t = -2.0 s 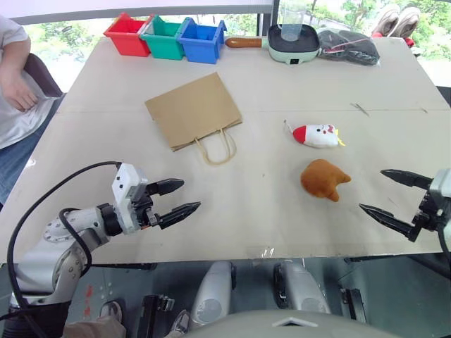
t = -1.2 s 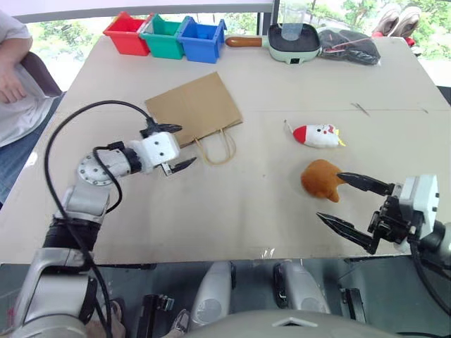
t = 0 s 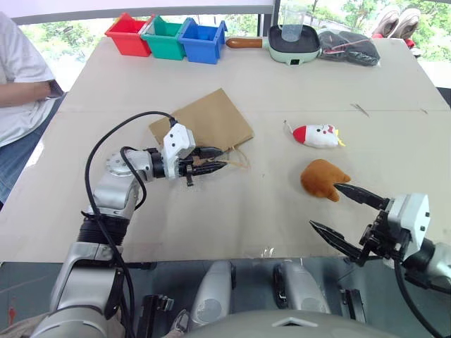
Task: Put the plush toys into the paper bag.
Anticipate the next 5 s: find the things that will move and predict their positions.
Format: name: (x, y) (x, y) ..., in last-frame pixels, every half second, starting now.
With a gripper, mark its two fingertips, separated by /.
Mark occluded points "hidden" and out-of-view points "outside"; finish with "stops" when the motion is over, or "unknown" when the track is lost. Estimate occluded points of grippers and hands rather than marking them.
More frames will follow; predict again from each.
brown paper bag: (202, 130) (202, 130) (202, 130) (202, 130) (202, 130) (202, 130) (202, 130) (203, 130) (205, 139) (209, 161) (202, 165)
brown plush toy: (323, 180) (323, 180) (323, 180) (323, 180) (323, 180) (323, 180) (323, 180) (323, 180) (323, 179) (321, 178) (335, 175)
left gripper: (223, 151)/(228, 163) (225, 151)/(230, 170) (231, 160)/(232, 166) (221, 159)/(223, 175) (218, 157)/(220, 173) (220, 163)/(221, 176) (225, 164)/(226, 177) (222, 165)/(221, 175) (230, 159)/(230, 163) (238, 142)/(240, 144) (232, 151)/(233, 154)
right gripper: (333, 184)/(309, 221) (334, 187)/(310, 223) (332, 182)/(307, 217) (331, 182)/(305, 217) (330, 183)/(305, 218) (331, 184)/(305, 219) (331, 184)/(305, 219) (332, 185)/(306, 220) (308, 178)/(288, 204) (247, 161)/(245, 165) (291, 196)/(290, 201)

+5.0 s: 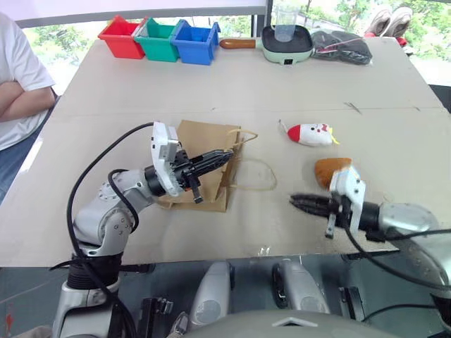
brown paper bag: (202, 165) (210, 166) (217, 141) (218, 132) (216, 133) (221, 129) (226, 128) (227, 127) (214, 134) (203, 148) (212, 145)
brown plush toy: (335, 175) (336, 177) (336, 177) (335, 177) (334, 177) (336, 177) (339, 181) (283, 152) (227, 138) (219, 145) (225, 140)
white and red plush toy: (312, 134) (312, 134) (312, 134) (311, 134) (308, 134) (312, 134) (313, 134) (313, 134) (312, 134) (315, 133) (319, 125)
left gripper: (232, 151)/(233, 154) (243, 146)/(245, 149) (219, 97)/(221, 100) (202, 80)/(205, 82) (193, 84)/(196, 86) (198, 93)/(201, 95) (207, 91)/(210, 93) (214, 90)/(217, 92) (228, 96)/(231, 99) (213, 103)/(215, 105) (217, 88)/(219, 91)
right gripper: (291, 196)/(290, 201) (225, 169)/(224, 174) (217, 152)/(215, 157) (212, 142)/(207, 150) (212, 132)/(200, 148) (246, 119)/(228, 142) (325, 158)/(312, 176) (287, 143)/(279, 155) (223, 129)/(217, 141) (264, 132)/(254, 152) (315, 120)/(309, 135)

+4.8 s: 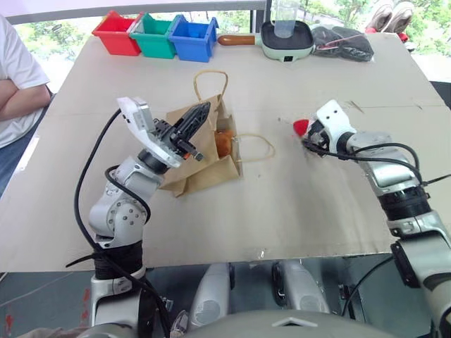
brown paper bag: (200, 146) (230, 143) (215, 144) (210, 147) (208, 152) (203, 156) (199, 156) (198, 156) (217, 136) (228, 142) (221, 141)
brown plush toy: (216, 144) (240, 135) (223, 145) (216, 150) hidden (209, 154) (204, 155) (202, 155) hidden hidden (230, 146)
white and red plush toy: (316, 130) (323, 118) (300, 121) (257, 140) hidden (222, 163) (221, 164) (220, 164) (224, 128) (232, 132) (223, 131)
left gripper: (208, 102)/(211, 104) (230, 68)/(232, 71) (213, 97)/(215, 100) (210, 111)/(212, 114) (221, 116)/(223, 119) (204, 113)/(207, 115) (192, 108)/(195, 111) (187, 107)/(190, 110) (177, 77)/(180, 80) (208, 95)/(210, 98) (168, 117)/(184, 129)
right gripper: (311, 125)/(303, 142) (321, 114)/(319, 126) (301, 114)/(297, 131) (257, 133)/(255, 147) (218, 149)/(217, 162) (242, 151)/(235, 181) (278, 169)/(260, 186) (259, 165)/(253, 170) (253, 86)/(250, 91) (264, 103)/(262, 106) (306, 139)/(294, 168)

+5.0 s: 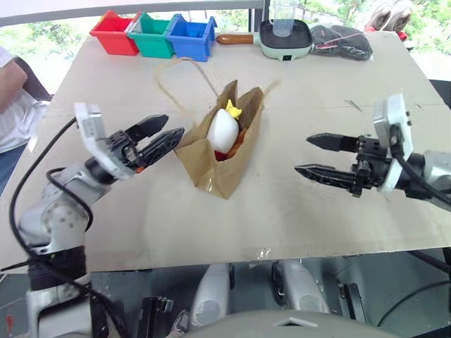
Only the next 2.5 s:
brown paper bag: (221, 141) (224, 137) (223, 134) (245, 125) (259, 123) (268, 127)
white and red plush toy: (223, 131) (225, 127) (224, 123) (246, 112) (261, 110) (272, 115)
left gripper: (168, 117)/(184, 129) (181, 134)/(205, 147) (193, 146)/(222, 158) (211, 131)/(221, 136) (209, 128)/(216, 137) (195, 133)/(208, 153)
right gripper: (306, 139)/(294, 168) (260, 154)/(254, 170) (221, 167)/(221, 173) (285, 154)/(270, 182) (332, 151)/(309, 185) (368, 155)/(341, 186)

